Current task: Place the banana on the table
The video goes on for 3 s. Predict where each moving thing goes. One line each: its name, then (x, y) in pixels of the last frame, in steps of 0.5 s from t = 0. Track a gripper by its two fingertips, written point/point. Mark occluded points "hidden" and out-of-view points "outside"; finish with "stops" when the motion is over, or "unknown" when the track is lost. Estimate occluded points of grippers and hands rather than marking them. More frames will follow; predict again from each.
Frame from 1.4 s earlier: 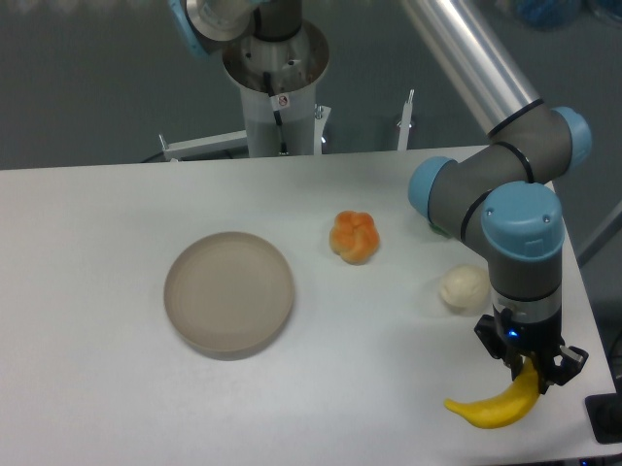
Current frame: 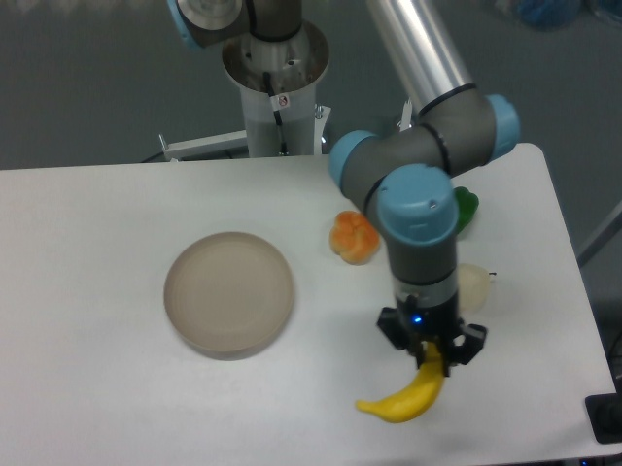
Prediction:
yellow banana: (425, 385) (366, 384) (361, 375) (356, 366) stops
black two-finger gripper: (420, 363)/(446, 373) (362, 365)/(386, 370) (357, 358)/(380, 363) (352, 350)/(374, 356) (356, 350)/(394, 358) (398, 342)/(454, 352) (432, 336)/(499, 348)

